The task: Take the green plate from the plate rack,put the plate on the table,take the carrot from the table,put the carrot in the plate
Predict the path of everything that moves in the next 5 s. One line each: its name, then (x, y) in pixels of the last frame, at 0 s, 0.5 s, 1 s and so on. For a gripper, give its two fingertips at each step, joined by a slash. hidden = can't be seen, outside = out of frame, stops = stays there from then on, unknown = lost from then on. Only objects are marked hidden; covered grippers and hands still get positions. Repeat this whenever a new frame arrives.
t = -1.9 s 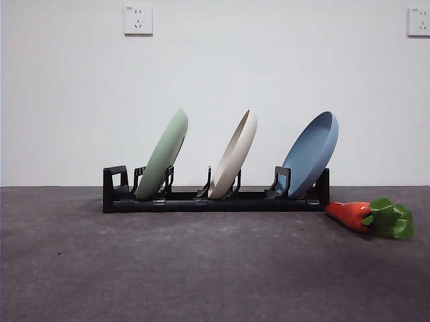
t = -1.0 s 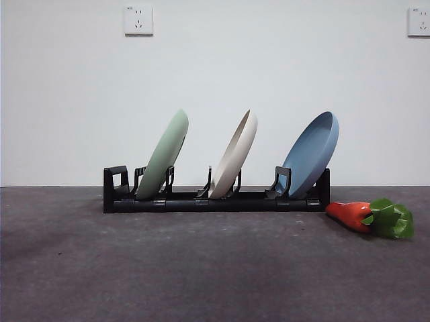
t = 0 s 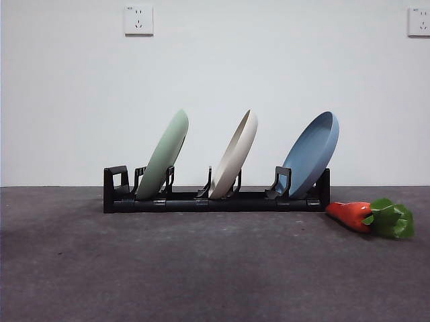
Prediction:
green plate: (162, 154) (162, 154) (162, 154) (162, 154) (162, 152) (158, 84) (170, 84) (190, 175) (196, 225) (197, 229) (197, 229)
left gripper: outside (96, 50)/(137, 18) (145, 103)/(185, 88) (166, 128)/(192, 123) (172, 124)/(185, 126) (172, 46)/(182, 49) (194, 54)/(202, 60) (213, 168)/(220, 178) (213, 232)/(230, 253) outside outside
right gripper: outside outside outside outside outside outside outside outside outside (347, 119)/(404, 143) (339, 174)/(396, 185)

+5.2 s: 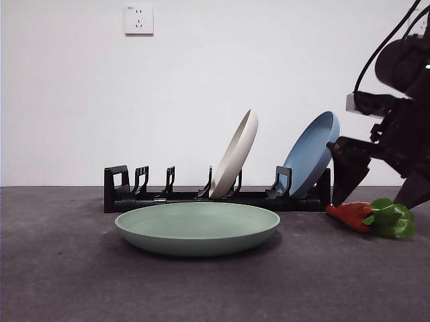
orange carrot with green leaves: (370, 218) (364, 208) (314, 172) (219, 208) (219, 218) stops
right gripper: (335, 207)/(392, 211) (342, 210)/(368, 202) (293, 173)/(321, 165) (195, 196)/(227, 191) (192, 158)/(250, 168) (312, 34)/(378, 83) outside outside outside outside outside

